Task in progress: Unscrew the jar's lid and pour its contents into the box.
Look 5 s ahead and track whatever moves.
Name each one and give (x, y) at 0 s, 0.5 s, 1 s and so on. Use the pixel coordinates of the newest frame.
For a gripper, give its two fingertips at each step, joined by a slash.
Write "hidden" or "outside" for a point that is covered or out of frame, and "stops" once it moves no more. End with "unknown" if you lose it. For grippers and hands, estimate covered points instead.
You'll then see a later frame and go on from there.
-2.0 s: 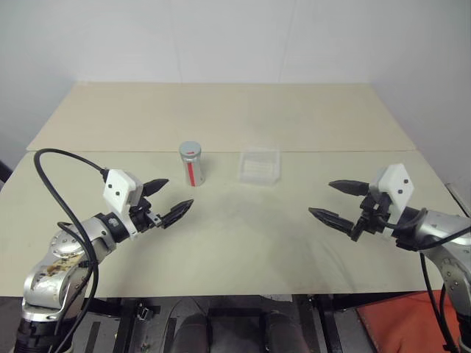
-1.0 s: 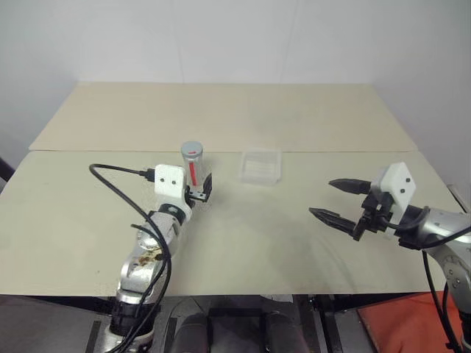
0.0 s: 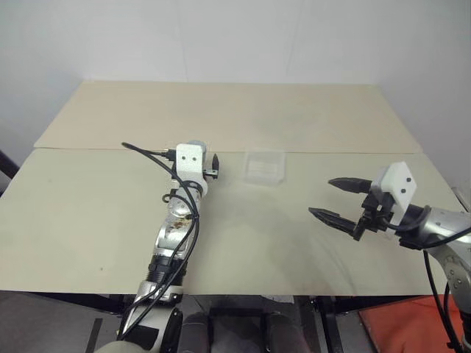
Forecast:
silver jar with red stripe: (197, 166) (200, 163) (199, 164) (223, 184) (234, 188) (233, 199) (228, 210) (214, 199) (215, 193) (213, 188) (213, 187)
gray lid with red mark: (196, 149) (199, 146) (197, 148) (221, 167) (232, 171) (233, 181) (229, 191) (212, 180) (219, 177) (220, 173) (219, 167)
left gripper: (180, 152)/(215, 153) (188, 148)/(211, 149) (196, 147)/(214, 160) (225, 163)/(236, 186) (237, 167)/(244, 193) (238, 176)/(244, 205) (235, 187)/(240, 216) (220, 179)/(226, 202) (221, 176)/(229, 199) (219, 174)/(227, 196) (217, 169)/(229, 190)
right gripper: (327, 182)/(308, 209) (330, 180)/(310, 207) (313, 163)/(291, 193) (255, 156)/(238, 187) (229, 154)/(214, 185) (222, 169)/(221, 195) (228, 174)/(234, 208) (240, 153)/(232, 190) (236, 155)/(224, 188) (241, 158)/(225, 188) (255, 144)/(237, 172)

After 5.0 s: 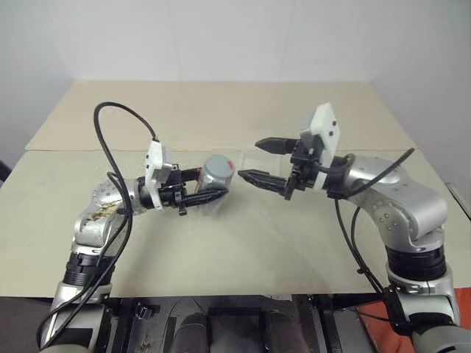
silver jar with red stripe: (213, 187) (215, 186) (221, 196) (220, 193) (216, 187) (216, 187) (219, 190) (219, 190) (217, 190) stops
gray lid with red mark: (219, 167) (220, 164) (216, 177) (215, 173) (211, 168) (212, 169) (216, 172) (215, 173) (213, 172) stops
left gripper: (217, 169)/(229, 190) (219, 168)/(231, 188) (224, 179)/(234, 201) (222, 175)/(232, 197) (218, 169)/(228, 191) (219, 170)/(228, 192) (223, 174)/(232, 196) (223, 174)/(231, 196) (220, 173)/(229, 195) stops
right gripper: (255, 144)/(237, 172) (253, 157)/(235, 182) (246, 147)/(229, 172) (249, 149)/(232, 174) (253, 150)/(236, 177) (243, 145)/(227, 176) (214, 146)/(197, 179) (212, 151)/(195, 182) (220, 150)/(203, 182) (228, 149)/(211, 183) (222, 144)/(205, 180)

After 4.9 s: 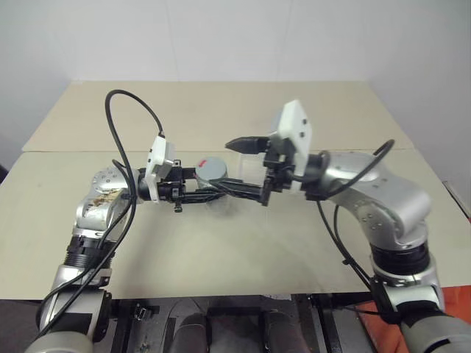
right gripper: (224, 145)/(208, 181) (213, 143)/(194, 175) (217, 143)/(199, 176) (225, 145)/(208, 176) (220, 148)/(204, 180) (216, 150)/(199, 183) (213, 152)/(196, 185) (210, 155)/(198, 182) (210, 155)/(198, 181) (212, 153)/(198, 181) (213, 151)/(197, 181)

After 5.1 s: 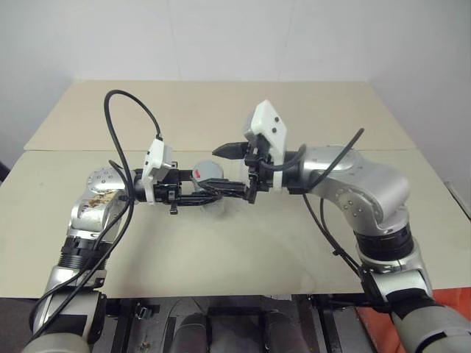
silver jar with red stripe: (210, 191) (210, 191) (210, 191) (210, 191) (209, 192) (205, 174) (206, 166) (216, 135) (250, 129) (247, 117) (218, 127)
gray lid with red mark: (208, 173) (208, 173) (208, 173) (218, 164) (234, 149) (297, 177) (291, 200) stops
small dark piece: hidden hidden hidden hidden hidden hidden hidden hidden (257, 166) (253, 174) (252, 176)
left gripper: (214, 174)/(222, 196) (214, 174)/(222, 196) (214, 174)/(222, 196) (214, 175)/(221, 197) (213, 176)/(220, 199) (208, 159)/(217, 179) (208, 153)/(219, 173) (218, 126)/(226, 139) (255, 128)/(264, 134) (253, 117)/(263, 119) (219, 121)/(228, 131)
right gripper: (211, 153)/(197, 183) (210, 154)/(194, 186) (208, 158)/(197, 184) (217, 151)/(206, 173) (234, 139)/(221, 156) (299, 170)/(284, 179) (310, 179)/(288, 196) (311, 174)/(291, 193) (317, 158)/(294, 179) (318, 154)/(295, 176) (312, 155)/(290, 176)

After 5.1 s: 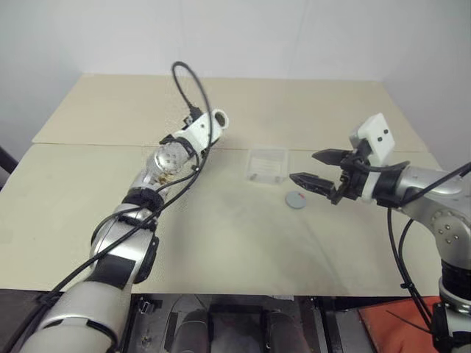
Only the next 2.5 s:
silver jar with red stripe: (213, 129) (206, 156) (204, 167) stops
left gripper: (214, 122)/(223, 134) (198, 144)/(217, 153) (191, 159)/(214, 171) (183, 167)/(205, 187) (181, 175)/(197, 204) (178, 182)/(191, 217)
right gripper: (311, 155)/(289, 176) (308, 156)/(286, 177) (306, 157)/(285, 178) (305, 164)/(286, 187) (304, 176)/(288, 202) (305, 184)/(291, 213)

